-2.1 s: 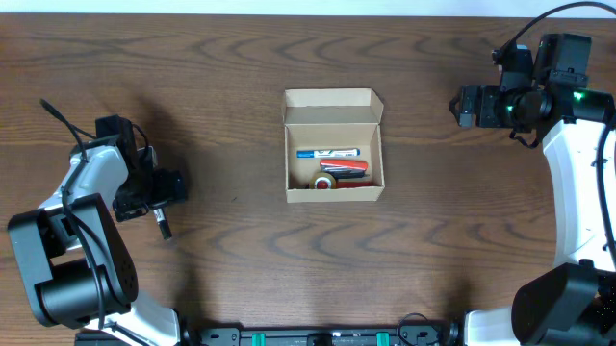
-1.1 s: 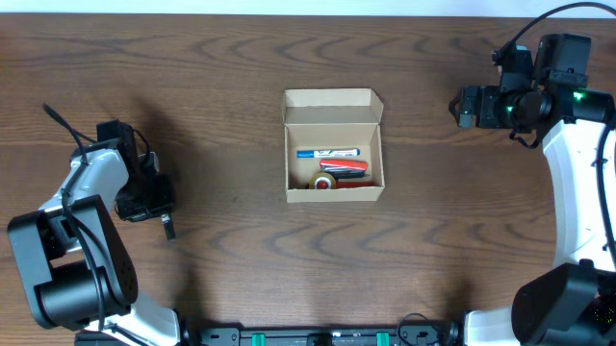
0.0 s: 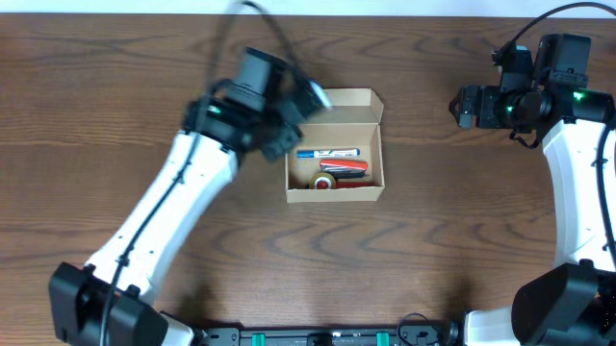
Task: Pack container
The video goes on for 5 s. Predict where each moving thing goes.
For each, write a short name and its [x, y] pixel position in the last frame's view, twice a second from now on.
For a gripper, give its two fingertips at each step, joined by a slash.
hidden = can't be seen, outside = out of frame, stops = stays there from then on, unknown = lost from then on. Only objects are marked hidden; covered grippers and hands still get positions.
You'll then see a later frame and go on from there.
robot's left gripper: [296, 123]/[296, 124] [323, 127]/[323, 128] [329, 155]/[329, 156] [324, 166]/[324, 173] [324, 158]/[325, 182] [328, 139]/[331, 169] [311, 107]/[331, 147] [169, 90]/[196, 90] [215, 116]/[216, 115] [241, 123]/[242, 122] [264, 118]/[264, 118]
robot's right gripper: [457, 102]/[503, 104] [457, 102]/[503, 104] [457, 101]/[503, 103] [457, 101]/[503, 103] [457, 101]/[503, 103] [457, 101]/[503, 103] [457, 102]/[503, 104] [466, 103]/[466, 103] [399, 134]/[399, 134] [378, 138]/[378, 138] [377, 121]/[377, 121]

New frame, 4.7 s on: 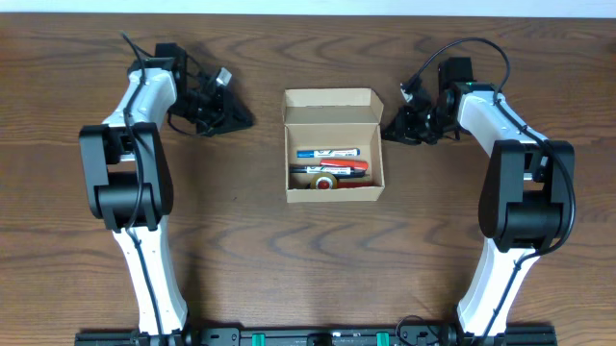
cardboard box with hinged lid: [334, 146] [334, 146] [334, 146] [334, 145] [334, 145] [333, 139] [333, 128] [335, 147] [336, 159] stops
robot's left gripper: [252, 123]/[252, 123] [264, 112]/[265, 112] [265, 108]/[266, 108] [283, 111]/[284, 111] [287, 125]/[287, 124] [292, 122]/[292, 122] [292, 109]/[293, 109] [294, 93]/[294, 93] [272, 120]/[277, 121] [172, 113]/[198, 112] [172, 164]/[198, 162]
robot's right gripper: [377, 132]/[377, 132] [375, 121]/[375, 121] [369, 121]/[369, 121] [369, 120]/[369, 120] [369, 120]/[369, 120] [359, 114]/[359, 114] [353, 107]/[353, 107] [352, 107]/[352, 107] [353, 105]/[355, 107] [384, 92]/[395, 95] [376, 76]/[389, 75]

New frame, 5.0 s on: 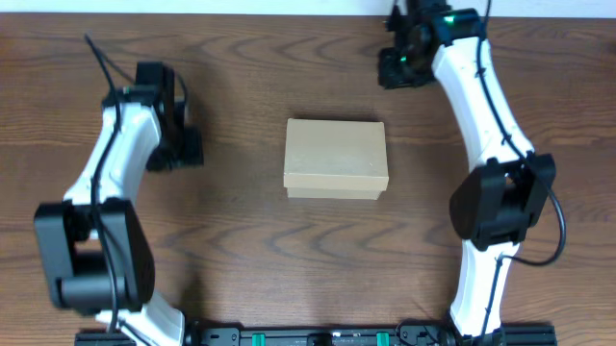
robot's left gripper: [172, 164]/[198, 162] [179, 206]/[206, 202] [181, 205]/[208, 200] [181, 205]/[208, 200] [181, 205]/[208, 200] [173, 165]/[217, 162] [181, 146]/[224, 153] [184, 212]/[229, 218] [173, 226]/[221, 231] [172, 231]/[219, 235] [172, 239]/[220, 242]
robot's right gripper: [376, 76]/[389, 75] [324, 128]/[336, 126] [315, 153]/[315, 153] [324, 169]/[324, 169] [324, 178]/[324, 178] [360, 101]/[401, 101] [431, 95]/[465, 94] [429, 206]/[460, 206] [426, 218]/[473, 218] stops

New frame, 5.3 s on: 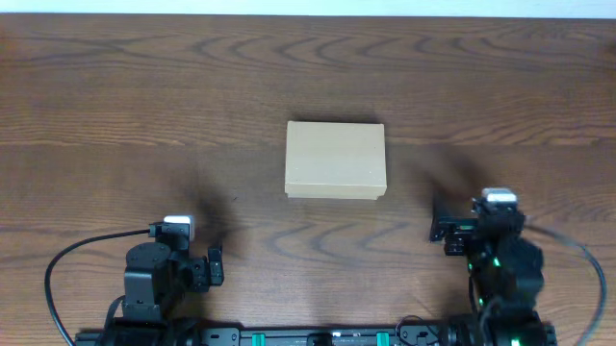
robot's left gripper: [172, 239]/[220, 242] [172, 239]/[220, 242] [172, 239]/[220, 242] [172, 239]/[220, 242] [172, 239]/[220, 242] [172, 239]/[220, 242] [177, 234]/[224, 238] [161, 186]/[214, 197] [144, 194]/[197, 195] [144, 195]/[197, 195] [149, 194]/[202, 196]

